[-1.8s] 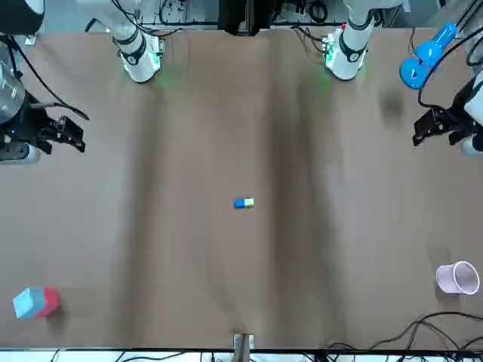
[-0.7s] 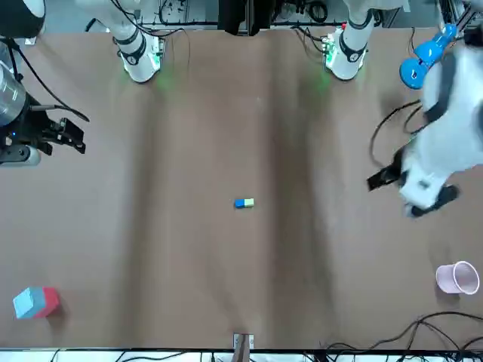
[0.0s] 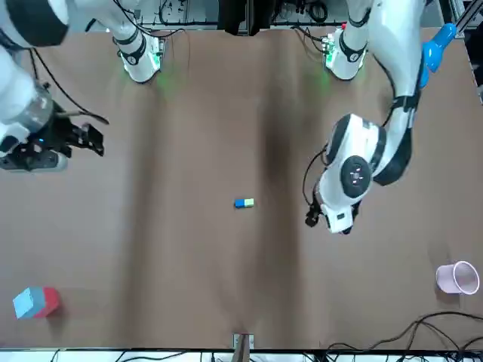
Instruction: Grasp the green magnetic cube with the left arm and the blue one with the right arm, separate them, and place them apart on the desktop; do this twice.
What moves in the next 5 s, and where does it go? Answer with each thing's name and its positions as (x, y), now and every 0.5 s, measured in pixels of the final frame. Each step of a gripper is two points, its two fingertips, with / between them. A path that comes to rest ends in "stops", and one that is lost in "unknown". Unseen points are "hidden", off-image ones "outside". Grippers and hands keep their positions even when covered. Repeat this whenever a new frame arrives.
left gripper: (102, 156)/(103, 149) (150, 182)/(153, 174) (191, 202)/(196, 195) (214, 206)/(220, 200) (221, 203)/(227, 198) (223, 208)/(229, 204) (234, 207)/(238, 201) (237, 210)/(240, 201) stops
right gripper: (311, 227)/(306, 221) (286, 230)/(282, 224) (267, 229)/(264, 223) (260, 224)/(256, 215) (257, 220)/(254, 209) (255, 218)/(252, 204) (255, 218)/(252, 204) (255, 218)/(252, 204) (257, 219)/(254, 205) (260, 222)/(257, 210) (264, 226)/(261, 215)

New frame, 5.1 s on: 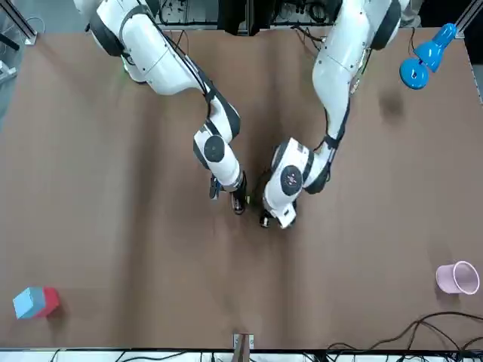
light green magnetic cube: hidden (292, 241) hidden (302, 275) stops
right gripper: (265, 226)/(262, 216) (299, 255)/(294, 242) (306, 281)/(301, 274) (285, 249)/(281, 244) (264, 218)/(261, 212) (256, 203)/(253, 198) (254, 208)/(251, 201) (254, 214)/(251, 204) stops

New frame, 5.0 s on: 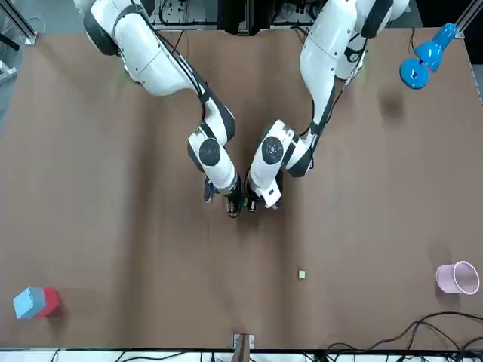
light green magnetic cube: (246, 202) (246, 202) hidden hidden hidden hidden (278, 101) stops
left gripper: (233, 215)/(239, 202) (233, 215)/(239, 202) (232, 216)/(238, 204) (232, 216)/(238, 205) (210, 221)/(216, 213) (188, 225)/(194, 220) (176, 226)/(182, 221) (175, 225)/(181, 221) (178, 224)/(184, 219) stops
right gripper: (251, 212)/(248, 202) (251, 212)/(248, 202) (266, 198)/(263, 190) (281, 184)/(278, 177) (275, 161)/(272, 154) (269, 137)/(266, 130) (258, 183)/(254, 179) (254, 203)/(250, 200) (250, 212)/(246, 205) (247, 214)/(244, 203) (245, 210)/(243, 200)

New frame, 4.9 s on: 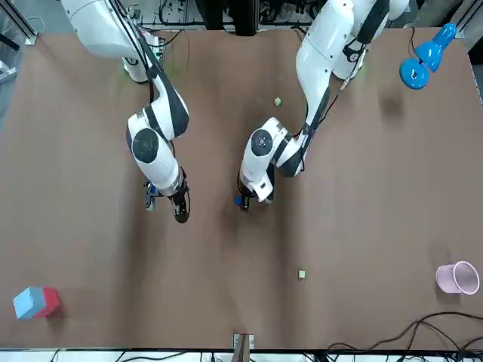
left gripper: (180, 222)/(186, 218) (182, 221)/(188, 216) (183, 219)/(189, 215) (192, 216)/(198, 212) (213, 210)/(219, 205) (221, 210)/(227, 205) (225, 210)/(231, 203) (228, 209)/(233, 201) (228, 207)/(234, 200) (227, 208)/(233, 200) (225, 210)/(232, 200)

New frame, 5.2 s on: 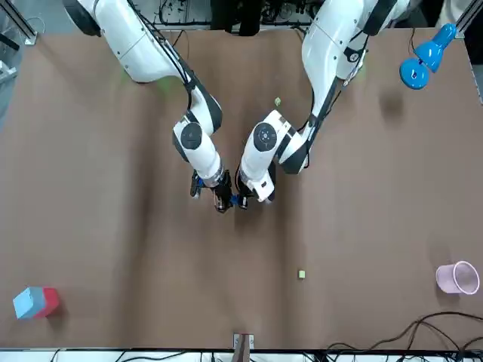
blue magnetic cube: (239, 200) (239, 200) (239, 200) (236, 199) (225, 191) (214, 182) (214, 184) (214, 184) (214, 184) (214, 184) hidden
blue magnetic cube: (233, 200) (233, 200) (228, 203) (218, 182) (212, 156) hidden hidden hidden (212, 101) stops
left gripper: (224, 210)/(231, 201) (224, 210)/(231, 201) (219, 215)/(226, 204) (212, 193)/(218, 183) (212, 146)/(217, 139) (215, 114)/(221, 108) (213, 116)/(218, 108) (215, 135)/(220, 127) (216, 155)/(221, 146) (221, 177)/(226, 169) (215, 186)/(221, 180)
right gripper: (243, 208)/(240, 199) (243, 208)/(240, 199) (243, 208)/(240, 199) (241, 208)/(238, 198) (230, 200)/(226, 190) (216, 191)/(215, 182) (235, 202)/(234, 191) (285, 215)/(281, 205) (335, 228)/(328, 219) (365, 184)/(361, 175) (378, 155)/(375, 146)

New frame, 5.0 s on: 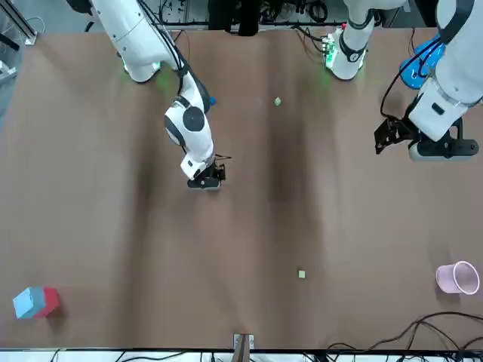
blue magnetic cube: hidden hidden (208, 225) hidden hidden hidden hidden (201, 278) stops
left gripper: (215, 186)/(221, 180) (214, 187)/(220, 181) (209, 215)/(215, 210) (208, 243)/(215, 238) (209, 267)/(216, 262) (201, 279)/(207, 273) (190, 265)/(196, 257) (179, 245)/(184, 236) (147, 211)/(151, 200) (108, 176)/(110, 166) (90, 161)/(91, 152)

